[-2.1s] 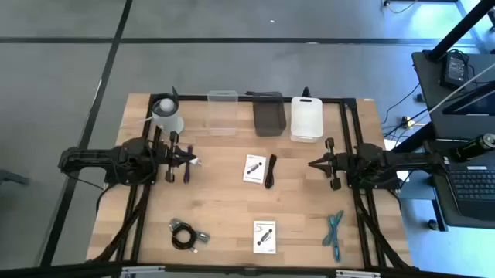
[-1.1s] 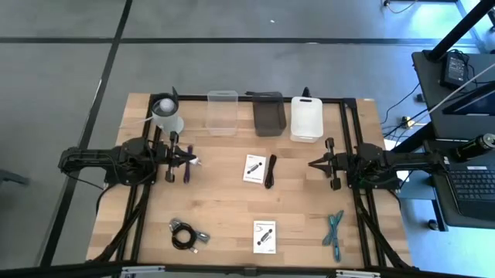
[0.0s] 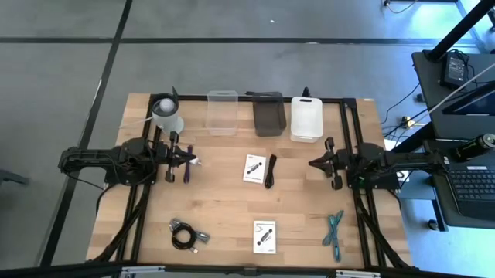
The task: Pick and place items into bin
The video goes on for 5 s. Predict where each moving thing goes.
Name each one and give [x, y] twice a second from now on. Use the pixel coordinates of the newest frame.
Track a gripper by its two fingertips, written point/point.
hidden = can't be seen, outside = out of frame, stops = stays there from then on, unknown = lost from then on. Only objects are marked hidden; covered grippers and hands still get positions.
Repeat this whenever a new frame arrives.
robot's right gripper: [309, 164]/[309, 163] [315, 156]/[315, 155] [320, 119]/[320, 119] [323, 122]/[323, 122] [332, 148]/[336, 146] [326, 165]/[336, 160] [327, 172]/[337, 165] [328, 176]/[337, 170] [325, 177]/[331, 172] [324, 176]/[329, 172] [295, 135]/[300, 132]

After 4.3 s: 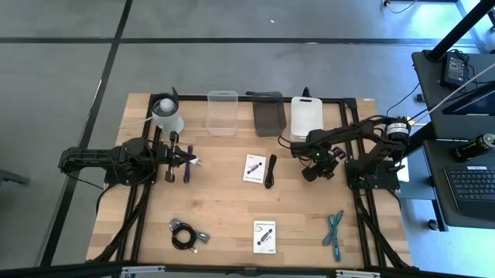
small black charger: [329, 174] hidden hidden hidden hidden [297, 132] stops
robot's left gripper: [196, 157]/[196, 158] [196, 157]/[196, 158] [196, 157]/[196, 157] [196, 157]/[196, 158] [196, 157]/[196, 158] [196, 157]/[196, 158] [196, 157]/[196, 158] [196, 157]/[196, 157] [195, 156]/[195, 156] [207, 162]/[207, 162] [219, 195]/[219, 196]
robot's right gripper: [325, 177]/[331, 173] [304, 162]/[309, 158] [296, 114]/[302, 111] [298, 123]/[304, 120] [299, 123]/[305, 119] [302, 111]/[305, 110] [298, 126]/[298, 126] [289, 170]/[289, 170] [296, 180]/[297, 180] [311, 184]/[311, 184] [314, 190]/[314, 190]

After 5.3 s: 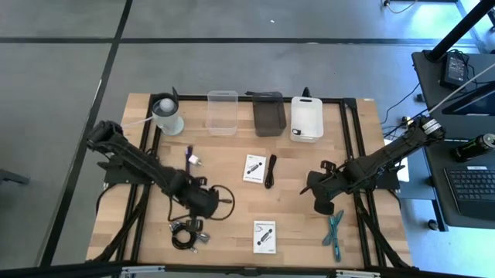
coiled black cable: [183, 236] hidden hidden hidden [213, 192] [249, 132] [264, 112] [266, 108] [265, 110] stops
robot's left gripper: [204, 211]/[204, 213] [189, 227]/[188, 234] [188, 228]/[187, 232] [191, 231]/[191, 231] [217, 173]/[217, 173] [251, 118]/[251, 118] [268, 99]/[268, 99] [263, 106]/[264, 106] [263, 106]/[266, 108] [269, 89]/[272, 92] [260, 102]/[261, 103]
robot's right gripper: [314, 191]/[314, 191] [310, 191]/[310, 191] [309, 191]/[309, 191] [308, 190]/[308, 189] [305, 184]/[305, 184] [295, 184]/[295, 184] [296, 166]/[296, 166] stops

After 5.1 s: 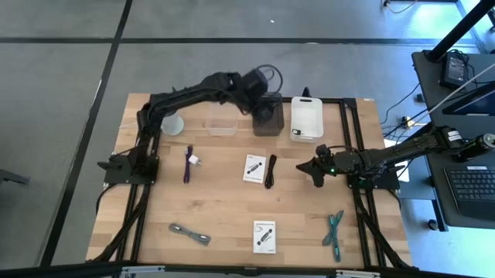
bundled teal cable: [335, 238] [335, 238] [335, 238] [335, 238] [335, 238] [335, 238] [333, 239] [312, 222] [289, 181] [272, 131] [262, 103]
robot's left gripper: [260, 109]/[260, 109] [249, 154]/[249, 154] [220, 171]/[220, 171] [207, 170]/[207, 170] [204, 173]/[204, 173] [203, 178]/[203, 178] [203, 178]/[203, 178] [206, 171]/[206, 171] [210, 162]/[210, 162] [209, 151]/[209, 151] [207, 134]/[207, 134]
robot's right gripper: [296, 167]/[296, 167] [303, 166]/[303, 166] [311, 178]/[311, 178] [321, 213]/[323, 212] [333, 242]/[342, 239] [331, 253]/[340, 249] [336, 255]/[338, 254] [318, 246]/[318, 245] [265, 174]/[266, 174] [257, 122]/[257, 122] [272, 119]/[273, 119]

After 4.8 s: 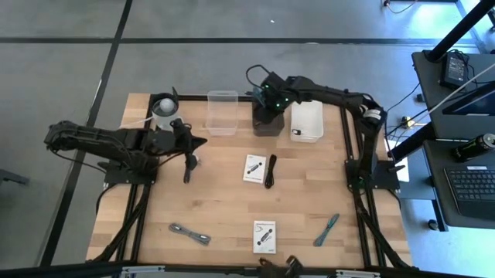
bundled teal cable: [261, 100] [262, 107] [263, 115] stops
robot's left gripper: [207, 139]/[207, 139] [208, 126]/[208, 126] [206, 118]/[206, 118] [220, 128]/[220, 128] [243, 134]/[244, 134] [244, 148]/[247, 150] [246, 161]/[249, 163] [245, 164]/[247, 166] [244, 165]/[245, 166] stops
robot's right gripper: [268, 116]/[268, 116] [271, 118]/[273, 116] [273, 112]/[276, 110] [273, 138]/[273, 138] [260, 154]/[260, 153] [260, 160]/[261, 159] [261, 164]/[261, 164] [263, 166]/[263, 165] [262, 168]/[266, 167] [263, 169]/[267, 168] [258, 171]/[262, 171]

